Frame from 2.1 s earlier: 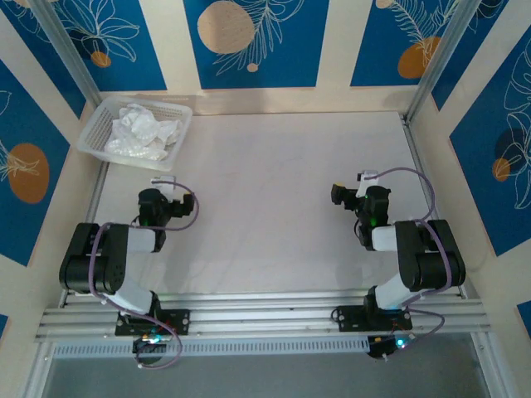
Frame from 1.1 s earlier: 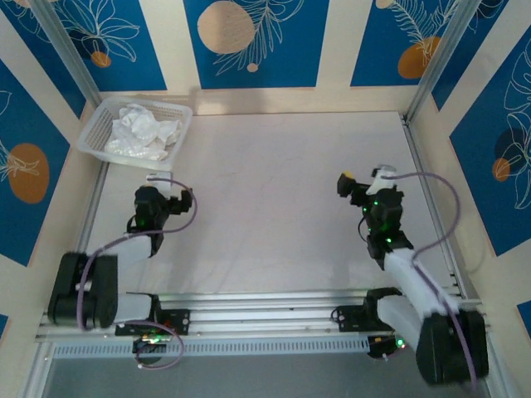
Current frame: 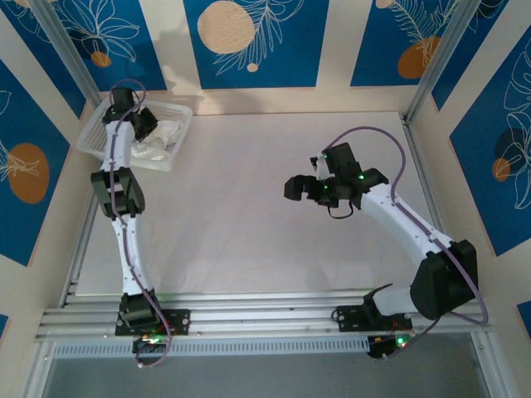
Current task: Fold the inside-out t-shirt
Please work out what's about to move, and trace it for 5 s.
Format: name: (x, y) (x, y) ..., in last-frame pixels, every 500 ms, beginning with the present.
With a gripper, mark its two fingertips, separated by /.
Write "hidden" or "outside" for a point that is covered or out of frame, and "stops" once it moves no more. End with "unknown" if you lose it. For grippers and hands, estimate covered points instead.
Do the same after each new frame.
white t-shirt: (144, 135) (179, 74) (235, 165) (253, 205) (253, 204) (254, 203) (255, 203) (255, 203) (253, 183) (259, 154) (276, 178)
robot's left gripper: (155, 126)/(155, 126) (152, 20)/(152, 20) (207, 154)/(219, 150) (181, 215)/(195, 210) (200, 234)/(210, 228) (208, 209)/(208, 209) (197, 202)/(197, 202) (195, 212)/(195, 212) (169, 175)/(169, 175) (111, 117)/(111, 117) (128, 94)/(128, 94)
robot's right gripper: (288, 193)/(313, 197) (305, 184)/(330, 189) (307, 188)/(332, 196) (244, 215)/(269, 206) (245, 209)/(245, 209) (257, 184)/(257, 184) (242, 202)/(257, 194) (239, 204)/(239, 204) (283, 144)/(283, 144) (418, 104)/(418, 104) (425, 76)/(425, 76)

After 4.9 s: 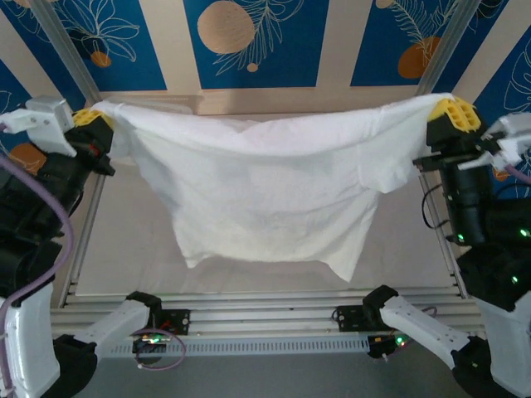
white t-shirt: (274, 176) (283, 187) (283, 204) (282, 208) (282, 208) (282, 207) (281, 206) (280, 205) (280, 205) (279, 200) (280, 194)
robot's left gripper: (105, 107)/(105, 107) (175, 105)/(184, 104) (176, 101)/(198, 99) (252, 192)/(265, 224) (262, 234)/(264, 268) (262, 246)/(264, 279) (268, 249)/(275, 279) (275, 242)/(275, 242) (280, 241)/(286, 252) (282, 225)/(282, 225) (288, 207)/(288, 207)
robot's right gripper: (446, 96)/(446, 96) (391, 85)/(395, 86) (360, 98)/(380, 101) (317, 217)/(335, 226) (305, 279)/(313, 280) (303, 271)/(303, 271) (296, 244)/(296, 244) (301, 239)/(301, 239) (301, 237)/(301, 237) (291, 246)/(296, 242) (280, 228)/(280, 228)

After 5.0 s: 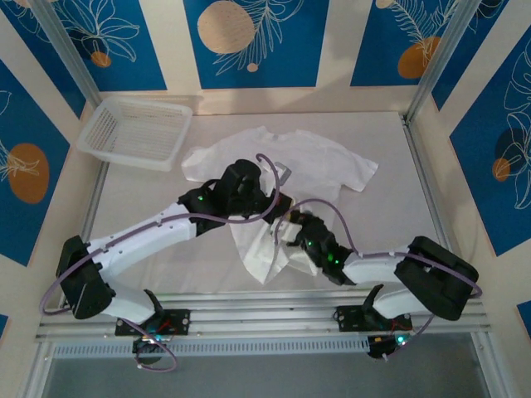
white t-shirt: (280, 194) (285, 187) (290, 182) (290, 185) (290, 181) (287, 181) (277, 183) (271, 206) (288, 211) (297, 198) (298, 188)
robot's left gripper: (292, 202)/(292, 202) (313, 167)/(313, 167) (337, 132)/(337, 132) (345, 140)/(345, 140) (382, 152)/(382, 153) (395, 166)/(395, 166) (380, 177)/(380, 177) (286, 115)/(287, 115) (219, 189)/(219, 189) (241, 163)/(258, 170) (281, 214)/(281, 214)
robot's right gripper: (288, 210)/(288, 210) (284, 186)/(284, 186) (276, 185)/(276, 185) (269, 180)/(269, 180) (254, 193)/(259, 192) (235, 192)/(255, 194) (221, 206)/(240, 201) (254, 227)/(254, 227) (285, 175)/(285, 175) (288, 154)/(288, 154) (303, 126)/(303, 126)

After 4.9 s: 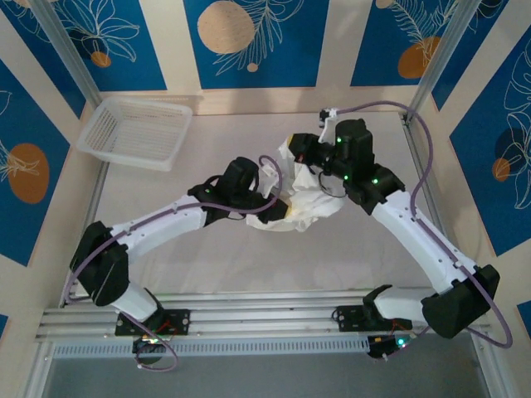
white t-shirt: (295, 192) (310, 172) (298, 192) (282, 207) (263, 215) (261, 220) stops
robot's left gripper: (289, 210)/(289, 210) (228, 211)/(241, 215) (264, 167)/(279, 166) (268, 180)/(268, 179) (269, 172)/(269, 172) (268, 181)/(268, 181) (244, 173)/(253, 174) (257, 200)/(268, 209) (263, 193)/(263, 194) (267, 190)/(267, 190) (269, 191)/(269, 191)
robot's right gripper: (291, 138)/(291, 138) (343, 108)/(343, 108) (305, 141)/(305, 141) (318, 159)/(318, 159) (308, 218)/(316, 218) (266, 210)/(269, 208) (281, 183)/(281, 183) (283, 181)/(283, 181) (294, 173)/(294, 173) (305, 181)/(312, 182) (271, 200)/(282, 191)

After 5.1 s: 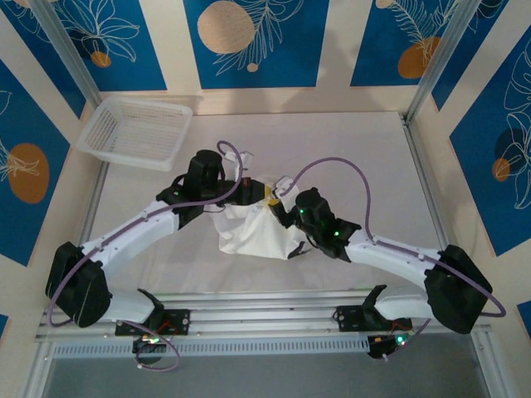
robot's left gripper: (269, 191)/(269, 191) (238, 180)/(245, 180) (238, 191)/(249, 195) (265, 199)/(265, 199) (263, 195)/(263, 195) (264, 196)/(264, 196) (263, 197)/(263, 197) (261, 199)/(261, 199) (261, 199)/(261, 199) (258, 197)/(259, 198) (233, 194)/(244, 198)
robot's right gripper: (273, 199)/(281, 192) (271, 199)/(272, 199) (282, 190)/(283, 190) (290, 183)/(291, 183) (299, 196)/(305, 196) (267, 195)/(270, 193) (266, 196)/(266, 196) (281, 184)/(281, 184) (265, 202)/(274, 194) (271, 193)/(271, 193) (279, 181)/(279, 181)

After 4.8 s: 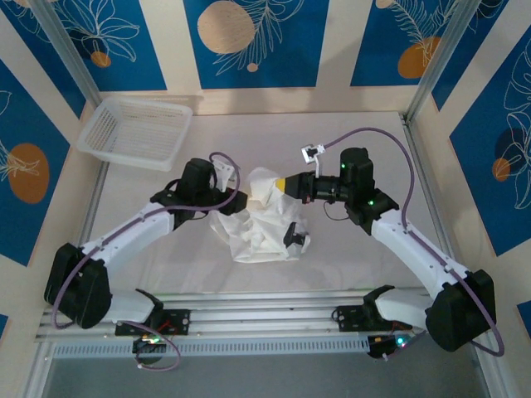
robot's left gripper: (238, 195)/(246, 198) (259, 197)/(266, 203) (270, 188)/(270, 188) (268, 186)/(273, 189) (266, 178)/(266, 178) (268, 191)/(268, 191) (260, 184)/(260, 184) (238, 181)/(238, 181) (226, 194)/(234, 195) (263, 205)/(274, 211) (274, 193)/(275, 194)
robot's right gripper: (278, 182)/(278, 182) (278, 179)/(278, 179) (277, 180)/(277, 180) (275, 181)/(275, 181) (288, 170)/(290, 171) (280, 202)/(290, 199) (295, 180)/(300, 179) (300, 195)/(300, 195) (278, 189)/(278, 189) stops

